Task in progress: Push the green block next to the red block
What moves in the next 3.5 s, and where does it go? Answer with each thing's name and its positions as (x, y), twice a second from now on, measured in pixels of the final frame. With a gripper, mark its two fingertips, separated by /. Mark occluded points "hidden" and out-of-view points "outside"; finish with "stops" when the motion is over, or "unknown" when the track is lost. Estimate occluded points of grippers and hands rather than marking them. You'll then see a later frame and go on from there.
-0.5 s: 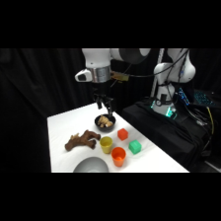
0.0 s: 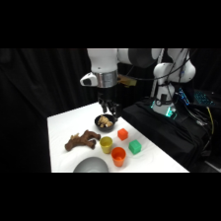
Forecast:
green block: (135, 147) (135, 147) (135, 147) (135, 147) (135, 147) (134, 147) (130, 142) (127, 137)
black robot gripper: (105, 112)/(116, 121) (123, 126)/(137, 139) (140, 140)/(156, 155) (143, 152)/(159, 167) (143, 155)/(157, 169) (137, 153)/(149, 167) (131, 145)/(140, 158) (127, 139)/(136, 151)

